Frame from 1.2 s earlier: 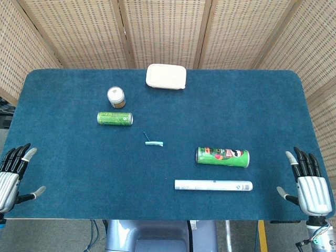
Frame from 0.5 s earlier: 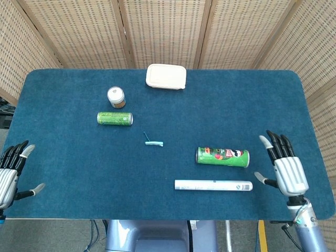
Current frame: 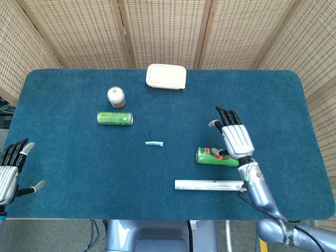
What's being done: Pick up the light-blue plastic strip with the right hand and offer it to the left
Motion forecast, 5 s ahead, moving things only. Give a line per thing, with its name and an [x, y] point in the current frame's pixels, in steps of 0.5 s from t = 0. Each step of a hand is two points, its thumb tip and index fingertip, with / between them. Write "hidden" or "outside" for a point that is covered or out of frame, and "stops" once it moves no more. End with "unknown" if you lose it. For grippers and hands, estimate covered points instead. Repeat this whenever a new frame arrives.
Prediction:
light-blue plastic strip: [154, 143] [154, 143] [154, 143] [154, 143] [154, 143] [154, 144] [152, 143] [150, 145] [150, 149] stops
small light-blue plastic piece: [146, 137] [146, 137] [146, 137] [146, 137] [146, 137] [146, 137] [144, 137] [141, 140] [141, 144] stops
left robot hand: [45, 182]/[34, 143] [45, 179]/[35, 141] [45, 177]/[34, 139] [45, 177]/[35, 138] [45, 176]/[34, 137] [45, 175]/[35, 137] [46, 175]/[37, 137] [60, 164]/[58, 131] [95, 149]/[103, 126] [122, 151]/[129, 134] [136, 150]/[142, 138]
right robot hand: [212, 149]/[209, 125] [171, 146]/[171, 131] [166, 144]/[165, 133] [161, 146]/[160, 138] [158, 146]/[158, 139] [158, 145]/[158, 141] [156, 144]/[156, 141] [155, 146]/[154, 142] [156, 149]/[154, 145] stops

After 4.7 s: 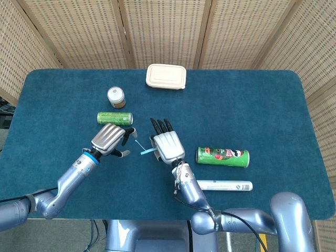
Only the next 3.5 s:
light-blue plastic strip: [150, 150] [150, 151] [151, 151] [153, 149] [154, 147] [163, 146] [168, 148] [175, 149]
small light-blue plastic piece: [140, 145] [144, 145] [144, 145] [145, 144] [145, 144] [127, 139] [112, 140] [110, 141]
left robot hand: [129, 152]/[136, 137] [141, 149]/[146, 139] [143, 147]/[146, 142] [144, 146]/[145, 143] [144, 145]/[145, 142] [124, 139]/[125, 136] [106, 144]/[112, 122] [95, 145]/[99, 110]
right robot hand: [155, 151]/[154, 146] [156, 152]/[154, 147] [157, 151]/[155, 147] [159, 150]/[157, 145] [160, 149]/[159, 144] [168, 147]/[167, 143] [172, 149]/[169, 137] [180, 147]/[175, 117]

